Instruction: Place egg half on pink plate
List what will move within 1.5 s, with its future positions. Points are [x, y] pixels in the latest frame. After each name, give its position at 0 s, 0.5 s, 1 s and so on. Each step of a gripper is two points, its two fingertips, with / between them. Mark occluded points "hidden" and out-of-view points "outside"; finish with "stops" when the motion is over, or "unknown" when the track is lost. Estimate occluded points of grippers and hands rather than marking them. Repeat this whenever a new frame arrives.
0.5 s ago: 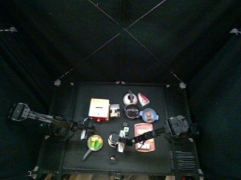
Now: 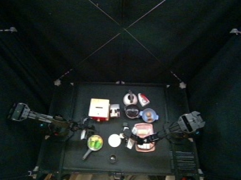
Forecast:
right gripper: [122, 139]/[126, 129] [137, 136]/[144, 127] [142, 135]/[148, 127] [145, 134]/[152, 127]

